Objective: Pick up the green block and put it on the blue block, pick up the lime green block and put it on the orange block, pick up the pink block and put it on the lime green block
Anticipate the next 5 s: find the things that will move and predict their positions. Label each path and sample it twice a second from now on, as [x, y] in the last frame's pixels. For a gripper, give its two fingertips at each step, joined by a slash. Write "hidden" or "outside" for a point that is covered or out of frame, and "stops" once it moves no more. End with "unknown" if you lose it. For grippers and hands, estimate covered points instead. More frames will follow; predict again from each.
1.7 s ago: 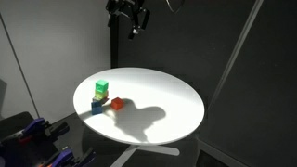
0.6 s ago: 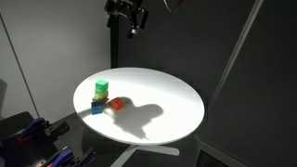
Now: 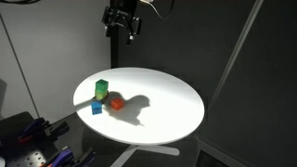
gripper: [127, 45]/[108, 38] [122, 52]/[105, 48] [116, 59]/[100, 56] [112, 64]/[97, 62] [108, 68]/[94, 66] [108, 71]/[94, 69] [108, 72]/[94, 70] [109, 72]/[95, 70] [109, 75]/[96, 73] [109, 77]/[95, 75] [108, 79]/[95, 77]

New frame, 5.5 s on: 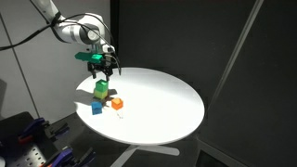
green block: [102, 86] [102, 86] [102, 86] [102, 86] [101, 85] [98, 84] [94, 86] [91, 89] [92, 93] [92, 96] [93, 98]
gripper: [108, 81]/[95, 79] [108, 83]/[96, 80] [108, 85]/[97, 82] [106, 88]/[99, 86] [105, 86]/[98, 85] [102, 85]/[95, 83] [98, 85]/[90, 84] [96, 90]/[88, 89] [97, 93]/[89, 93] [99, 95]/[90, 95] [98, 98]/[90, 98]

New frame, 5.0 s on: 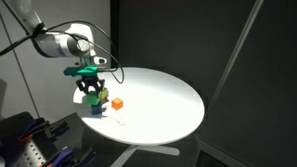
green block: [93, 98] [93, 100] [90, 115] hidden hidden hidden hidden hidden hidden hidden hidden
gripper: [98, 98]/[90, 98] [98, 100]/[89, 100] [100, 101]/[87, 101] [101, 100]/[86, 100] [102, 98]/[86, 98] [101, 92]/[85, 92] [102, 88]/[88, 86] [106, 85]/[93, 83] [107, 88]/[95, 86] [107, 90]/[95, 88] [108, 92]/[97, 90]

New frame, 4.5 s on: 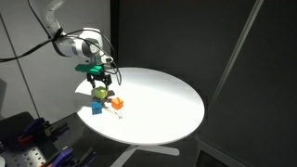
lime green block: [101, 93] [100, 93] [100, 92] [99, 92] [98, 92] [99, 93] [104, 94] [109, 94] [114, 95] [117, 96] [117, 96]
gripper: [107, 90]/[95, 88] [108, 92]/[97, 90] [106, 92]/[99, 91] [104, 90]/[96, 90] [101, 90]/[94, 90] [104, 92]/[96, 92] [110, 94]/[103, 93] [114, 93]/[107, 92] [118, 94]/[112, 93] [121, 95]/[115, 93] [121, 95]/[115, 93]

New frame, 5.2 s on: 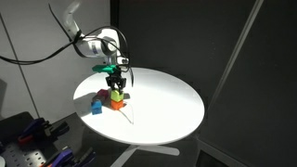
gripper: [121, 94]/[115, 93] [121, 95]/[115, 94] [121, 95]/[114, 94] [121, 93]/[110, 91] [116, 88]/[105, 87] [110, 86]/[98, 84] [107, 85]/[94, 83] [107, 86]/[94, 84] [107, 89]/[95, 86] stops

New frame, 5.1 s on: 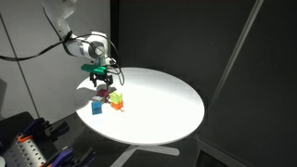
pink block: [103, 95] [103, 95] [103, 95] [103, 95] [103, 95] [103, 95] [103, 91] [102, 87] [103, 83] [110, 83] [114, 84]
gripper: [108, 90]/[96, 87] [108, 90]/[97, 88] [109, 92]/[97, 89] [109, 93]/[97, 91] [108, 94]/[99, 92] [107, 94]/[100, 93] [106, 91]/[99, 89] [105, 86]/[98, 85] [106, 82]/[98, 81] [113, 82]/[106, 80] [117, 84]/[110, 82]

